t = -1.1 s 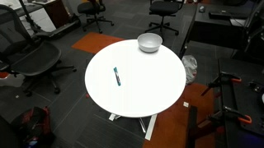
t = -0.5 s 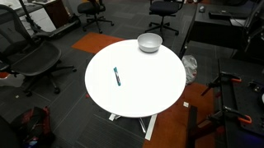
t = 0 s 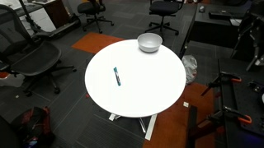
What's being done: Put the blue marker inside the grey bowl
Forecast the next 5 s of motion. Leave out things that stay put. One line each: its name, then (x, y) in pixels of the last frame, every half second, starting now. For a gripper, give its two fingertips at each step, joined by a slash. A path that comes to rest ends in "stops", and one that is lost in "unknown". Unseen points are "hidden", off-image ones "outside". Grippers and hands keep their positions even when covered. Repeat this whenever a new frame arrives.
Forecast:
gripper: (238, 50)/(252, 70) (210, 49)/(209, 66) (180, 54)/(168, 66) (156, 60)/(138, 67) (142, 58)/(123, 61) (134, 58)/(115, 60) (130, 60)/(112, 62) (125, 65)/(109, 67) (124, 67)/(108, 69) (124, 70)/(109, 72) (123, 72)/(111, 74)

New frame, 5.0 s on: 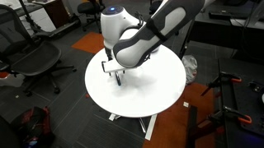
blue marker: (117, 76) (118, 76) (121, 70) (123, 62) (135, 49) (149, 36) (154, 30) (152, 31) (151, 31) (150, 36) (149, 40)
gripper: (123, 72)/(111, 74) (120, 74)/(116, 75) (119, 74)/(116, 75) (120, 65)/(117, 65) (137, 46)/(133, 47) (151, 32)/(148, 32) (157, 28)/(154, 28) (156, 29)/(153, 29) (152, 30)/(149, 30) (153, 33)/(148, 33) (155, 31)/(143, 30)

